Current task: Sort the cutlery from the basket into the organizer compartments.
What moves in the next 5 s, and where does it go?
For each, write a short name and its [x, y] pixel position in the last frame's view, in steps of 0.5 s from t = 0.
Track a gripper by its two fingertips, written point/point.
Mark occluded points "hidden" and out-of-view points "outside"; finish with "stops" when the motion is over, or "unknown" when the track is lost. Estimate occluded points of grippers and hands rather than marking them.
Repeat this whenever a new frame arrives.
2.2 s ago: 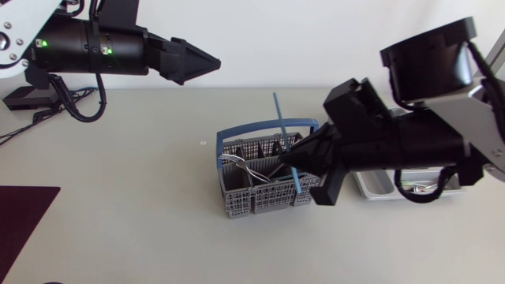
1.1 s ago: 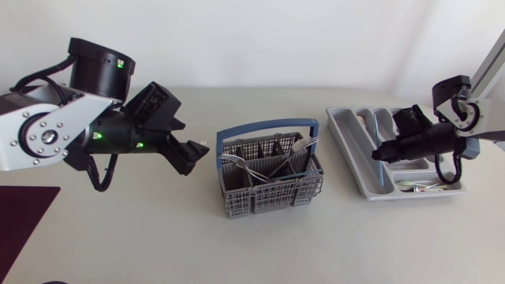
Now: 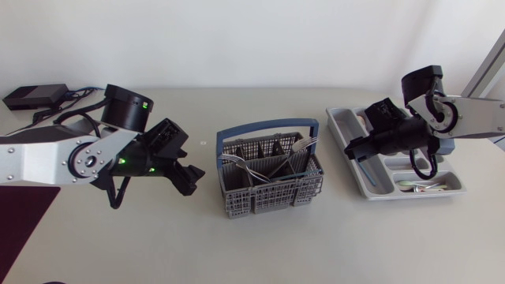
gray cutlery basket with blue handle: [269, 171] [265, 171] [260, 171] [250, 170] [256, 170] [256, 170] [256, 170] [256, 170] [256, 170] [255, 168] [254, 165]
silver fork: [249, 170] [245, 170] [240, 170] [230, 167] [235, 168] [235, 168] [235, 168] [235, 168] [235, 168] [235, 167] [234, 164]
silver fork: [286, 160] [282, 161] [279, 162] [268, 163] [272, 163] [272, 163] [272, 163] hidden hidden hidden hidden
blue chopstick: [282, 177] [278, 179] [274, 180] [263, 180] [269, 180] [269, 180] [269, 180] [269, 180] hidden hidden hidden
robot's left gripper: [186, 160]/[204, 180] [205, 175]/[209, 180] [209, 178]/[209, 178] [201, 172]/[201, 172] [206, 174]/[206, 174] [190, 163]/[191, 165] [186, 162]/[190, 167] [188, 178]/[191, 184] [190, 182]/[193, 188] stops
robot's right gripper: [344, 154]/[357, 149] [331, 158]/[332, 158] [311, 172]/[311, 172] [301, 178]/[301, 178] [306, 175]/[306, 175] [325, 163]/[328, 161] [301, 167]/[311, 158] [253, 177]/[262, 165] [237, 171]/[247, 159] [222, 169]/[232, 155] [216, 161]/[226, 147]

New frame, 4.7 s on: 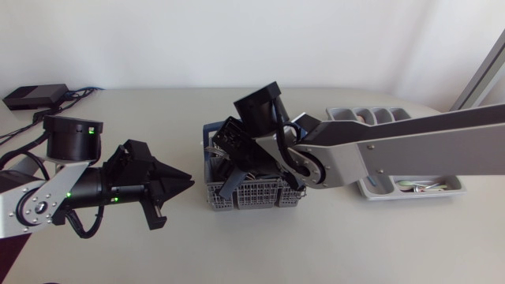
silver fork: [235, 166] [234, 163] [232, 166] [236, 159] [239, 137] [240, 125] [234, 123] [228, 126] [226, 126] [223, 117] [215, 98]
robot's left gripper: [192, 183]/[195, 189] [191, 183]/[194, 189] [191, 185]/[194, 191] [190, 179]/[193, 186] [204, 166]/[209, 179] [223, 160]/[231, 182] [237, 159]/[243, 181] [243, 168]/[244, 181] [244, 175]/[243, 177] [230, 167]/[231, 167] [223, 142]/[223, 142]
robot's right gripper: [219, 165]/[229, 150] [216, 161]/[223, 149] [217, 156]/[218, 155] [221, 141]/[221, 141] [233, 105]/[233, 105] [234, 89]/[234, 89] [226, 86]/[226, 86] [221, 89]/[221, 89] [218, 87]/[218, 87] [217, 83]/[240, 71] [207, 97]/[237, 78]

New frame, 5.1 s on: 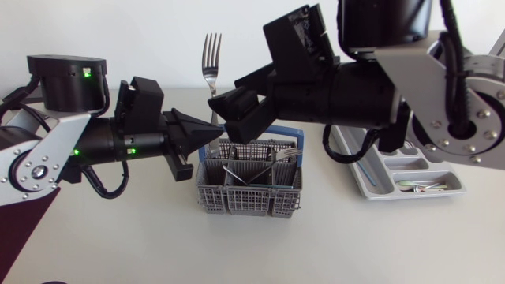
silver fork: [213, 95] [223, 93] [236, 90] [255, 85] [313, 61] [398, 71] [400, 92] [402, 112] [401, 122] [391, 131] [392, 133]
robot's left gripper: [224, 138]/[224, 138] [233, 136]/[233, 136] [235, 135]/[235, 135] [223, 122]/[239, 138] [209, 118]/[231, 141] [223, 138]/[243, 165] [239, 155]/[254, 186] [247, 159]/[260, 189] [249, 160]/[262, 191] [248, 158]/[262, 189] [253, 156]/[267, 188]
robot's right gripper: [206, 104]/[235, 85] [212, 109]/[232, 96] [217, 104]/[220, 102] [232, 100]/[233, 99] [305, 70]/[306, 70] [386, 77]/[387, 77] [404, 103]/[405, 102] [400, 116]/[401, 116] [396, 126]/[397, 126] [393, 132]/[396, 131] [385, 130]/[395, 129]

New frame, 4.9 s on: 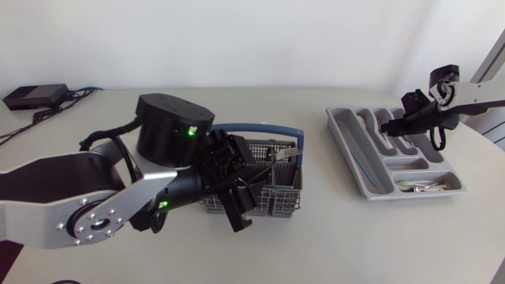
silver fork: [270, 166] [270, 166] hidden hidden [266, 168] [255, 169] [254, 153] [260, 143] [266, 132] [270, 125] [272, 120]
robot's left gripper: [249, 158]/[263, 190] [271, 154]/[284, 184] [277, 148]/[287, 168] [290, 152]/[292, 156] [285, 160]/[285, 161] [269, 162]/[269, 162] [266, 116]/[266, 116] [259, 87]/[259, 87] [263, 83]/[263, 83] stops
robot's right gripper: [387, 135]/[395, 134] [375, 127]/[391, 123] [373, 134]/[390, 128] [371, 136]/[388, 130] [368, 134]/[386, 127] [362, 132]/[381, 124] [339, 135]/[358, 121] [317, 133]/[332, 118] [275, 126]/[291, 114] [255, 119]/[270, 109] [258, 116]/[260, 114]

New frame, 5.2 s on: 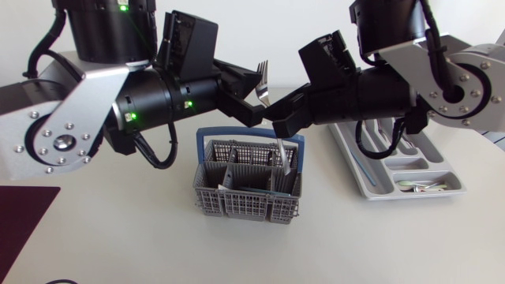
silver fork: [273, 118] [286, 116] [357, 122] [389, 126] [407, 126] [406, 122] [399, 125] [395, 129] stops
robot's left gripper: [262, 84]/[263, 85] [234, 52]/[266, 65] [193, 30]/[230, 40] [250, 67]/[282, 99] [271, 122]/[290, 162] [272, 150]/[282, 192] [272, 157]/[281, 199] [273, 162]/[281, 204] [275, 175]/[281, 215] [282, 187]/[285, 213] [285, 191]/[286, 200]
robot's right gripper: [260, 115]/[260, 115] [274, 110]/[274, 110] [337, 114]/[337, 114] [384, 120]/[384, 120] [395, 119]/[395, 119] [390, 120]/[390, 120] [389, 119]/[389, 119] [380, 129]/[383, 130] [381, 130]/[395, 132] [377, 125]/[395, 124] [367, 130]/[388, 125]

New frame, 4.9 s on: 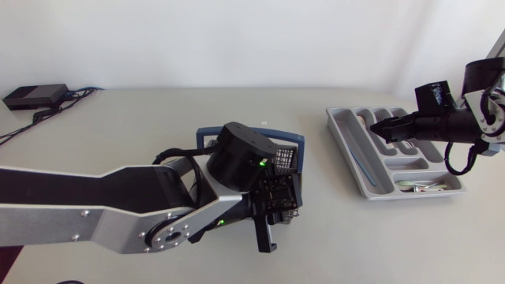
blue chopstick: hidden hidden hidden [251, 142] [262, 129] [264, 129] [264, 127] [275, 131] [324, 134] [387, 135] [380, 145]
robot's left gripper: [285, 189]/[287, 202] [285, 191]/[285, 192] [272, 164]/[272, 165] [265, 123]/[265, 123] [270, 102]/[270, 102] [269, 98]/[269, 98] [266, 95]/[266, 95] [233, 57]/[255, 57] [196, 45]/[227, 49] [211, 100]/[237, 130] [199, 122]/[222, 158]
robot's right gripper: [368, 129]/[389, 125] [364, 131]/[385, 125] [339, 140]/[360, 127] [315, 159]/[334, 136] [275, 171]/[292, 147] [257, 148]/[267, 137] [257, 147]/[258, 146] [260, 154]/[261, 153] [329, 142]/[330, 142] [379, 147]/[379, 147] [376, 155]/[377, 155]

